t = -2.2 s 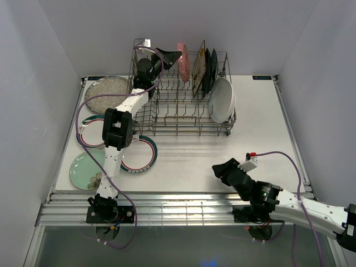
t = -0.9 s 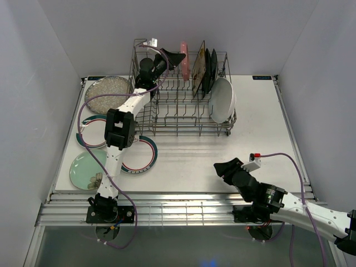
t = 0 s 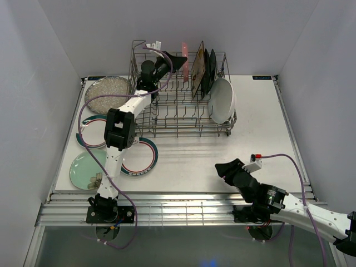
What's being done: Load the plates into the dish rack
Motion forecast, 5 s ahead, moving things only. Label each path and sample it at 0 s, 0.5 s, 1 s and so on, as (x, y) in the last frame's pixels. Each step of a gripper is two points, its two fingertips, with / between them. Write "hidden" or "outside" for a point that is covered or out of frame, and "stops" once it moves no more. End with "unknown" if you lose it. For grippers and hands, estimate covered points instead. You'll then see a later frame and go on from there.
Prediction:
pink plate: (185, 62) (186, 64) (186, 67) (186, 69) (185, 70) (185, 69) (185, 69) (182, 64) (178, 59) (173, 55) (170, 54)
robot's left gripper: (186, 59)/(186, 59) (187, 64)/(187, 64) (188, 68)/(188, 68) (187, 70)/(190, 70) (187, 68)/(187, 68) (188, 64)/(188, 64) (188, 59)/(188, 59) (181, 54)/(181, 54) (173, 45)/(173, 45) (163, 34)/(163, 34) (165, 39)/(165, 39)

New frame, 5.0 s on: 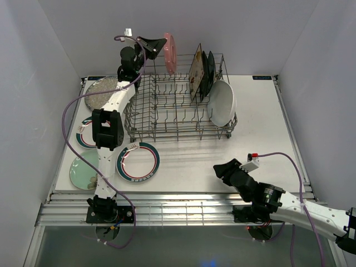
pink plate: (170, 54) (171, 55) (172, 56) (173, 60) (175, 63) (180, 65) (179, 65) (178, 66) (177, 67) stops
robot's left gripper: (165, 39)/(165, 39) (164, 41)/(164, 41) (167, 41)/(167, 41) (170, 48)/(170, 48) (171, 49)/(171, 49) (177, 50)/(177, 50) (177, 50)/(177, 50) (174, 51)/(174, 51) (173, 53)/(173, 53) (174, 55)/(174, 55) (174, 56)/(174, 56)

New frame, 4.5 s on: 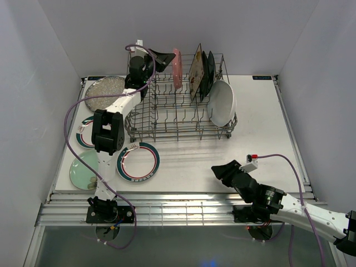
robot's left gripper: (174, 54)/(174, 54) (174, 56)/(174, 56) (174, 58)/(174, 58) (176, 62)/(176, 62) (173, 62)/(182, 59) (171, 63)/(182, 59) (140, 49)/(156, 49) (115, 71)/(135, 73) (111, 86)/(131, 88) (113, 87)/(126, 88) (120, 88)/(122, 88)
robot's right gripper: (212, 167)/(217, 170) (213, 167)/(218, 170) (214, 167)/(219, 170) (214, 166)/(220, 169) (215, 167)/(221, 170) (215, 166)/(221, 170) (217, 163)/(224, 167) (216, 161)/(231, 165) (213, 155)/(229, 157) (200, 144)/(212, 144) (199, 133)/(209, 133)

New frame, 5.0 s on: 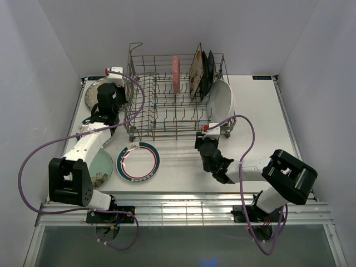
pink plate: (176, 75) (176, 74) (176, 73) (176, 72) (176, 72) (176, 72) (177, 71) (179, 70) (183, 71) stops
wire dish rack: (179, 97) (180, 96) (181, 95) (181, 94) (181, 94) (181, 94) (181, 93) (183, 92) (186, 93) stops
deep white dish: (221, 103) (222, 100) (223, 98) (223, 97) (223, 97) (223, 97) (222, 97) (224, 97) (228, 97) stops
square beige patterned plate: (196, 72) (196, 71) (196, 69) (196, 68) (196, 68) (196, 68) (197, 68) (199, 67) (203, 68) stops
black plate: (204, 75) (204, 74) (204, 72) (204, 71) (204, 71) (204, 71) (205, 71) (207, 70) (210, 71) stops
dark teal plate: (211, 72) (210, 71) (210, 69) (210, 68) (210, 68) (210, 68) (211, 68) (213, 68) (216, 68) stops
robot's left gripper: (120, 88)/(122, 88) (126, 79)/(126, 79) (129, 69)/(129, 69) (129, 66)/(137, 67) (122, 74)/(136, 75) (129, 78)/(129, 78) (129, 74)/(130, 74) (133, 73)/(133, 73) (137, 74)/(138, 74) (133, 77)/(150, 81) (121, 79)/(141, 82)
robot's right gripper: (200, 133)/(209, 133) (203, 128)/(203, 128) (206, 125)/(207, 125) (206, 125)/(208, 125) (206, 125)/(209, 125) (205, 125)/(208, 125) (204, 124)/(204, 124) (205, 124)/(205, 124) (210, 125)/(211, 125) (209, 125)/(224, 128) (211, 126)/(228, 129)

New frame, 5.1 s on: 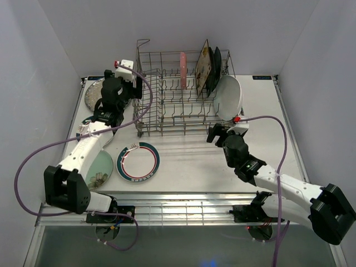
white plate with green and red rim: (138, 162) (138, 162) (138, 162) (138, 162) (138, 162) (137, 162) (135, 163) (142, 162) (148, 154) (153, 144) (162, 120)
robot's left gripper: (119, 80)/(139, 84) (108, 104)/(129, 108) (102, 117)/(124, 119) (97, 120)/(119, 122) stops
robot's right gripper: (211, 128)/(228, 130) (197, 144)/(212, 143) (178, 161)/(191, 161) (169, 164)/(181, 165) (150, 158)/(161, 160) (147, 158)/(156, 161) (152, 161)/(152, 161) (159, 159)/(159, 159) (165, 156)/(165, 156) (171, 144)/(172, 144) (181, 120)/(181, 120)

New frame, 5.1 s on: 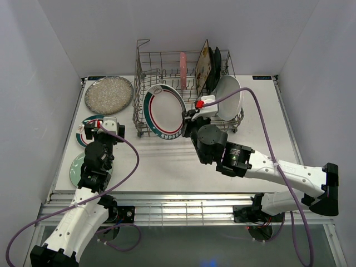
white plate with green and red rim: (165, 112) (186, 83) (202, 53) (198, 54) (197, 61) (196, 66) (197, 66) (197, 67) (196, 69) stops
robot's right gripper: (184, 112)/(184, 112) (202, 84)/(203, 84) (213, 56)/(213, 56) (203, 53)/(204, 53) (208, 52)/(208, 52) (202, 62)/(202, 62) (202, 62)/(202, 62) (202, 62)/(202, 62) (199, 66)/(201, 66) (197, 72)/(203, 71) (197, 68)/(203, 68)

